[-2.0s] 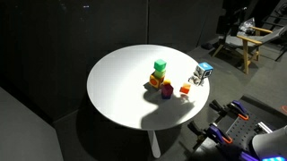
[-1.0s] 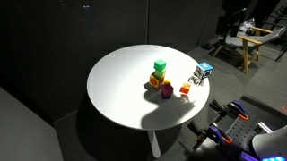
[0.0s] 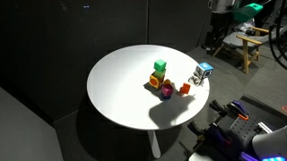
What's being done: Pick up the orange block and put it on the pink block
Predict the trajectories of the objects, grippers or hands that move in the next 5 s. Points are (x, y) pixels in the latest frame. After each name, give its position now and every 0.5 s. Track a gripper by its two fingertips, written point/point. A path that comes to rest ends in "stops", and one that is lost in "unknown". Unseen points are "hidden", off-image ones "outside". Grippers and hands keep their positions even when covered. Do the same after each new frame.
gripper: (220, 47)/(210, 54) (214, 53)/(206, 60) (208, 57)/(202, 64) (202, 62)/(199, 70) (199, 68)/(197, 76) (199, 69)/(197, 76) (198, 70)/(196, 78) (194, 73)/(192, 81) (190, 77)/(189, 85) (189, 79)/(187, 87) (187, 81)/(185, 88)

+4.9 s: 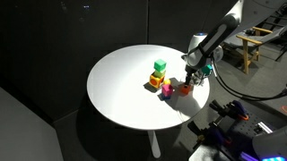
orange block: (185, 89) (185, 89) (186, 88) (186, 86) (187, 84) (187, 84) (187, 85) (183, 84) (181, 84) (179, 84) (178, 85)
gripper: (188, 80)/(186, 87) (187, 82)/(185, 89) (186, 85)/(184, 89) (186, 82)/(184, 86) (187, 80)/(185, 84) (188, 81)/(185, 84) (188, 81)/(185, 85) (185, 80)/(181, 84) (181, 81)/(177, 84) stops

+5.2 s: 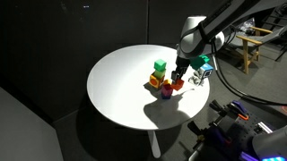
orange block: (178, 85) (178, 85) (176, 86) (174, 85) (172, 83) (170, 83) stops
gripper: (179, 81)/(175, 84) (179, 81)/(175, 84) (178, 82)/(173, 85) (176, 82)/(171, 85) (174, 79)/(169, 82) (172, 79)/(167, 82) (171, 80)/(166, 83) (172, 80)/(165, 84) (173, 78)/(164, 84) (171, 73)/(162, 78) (173, 67)/(164, 73)

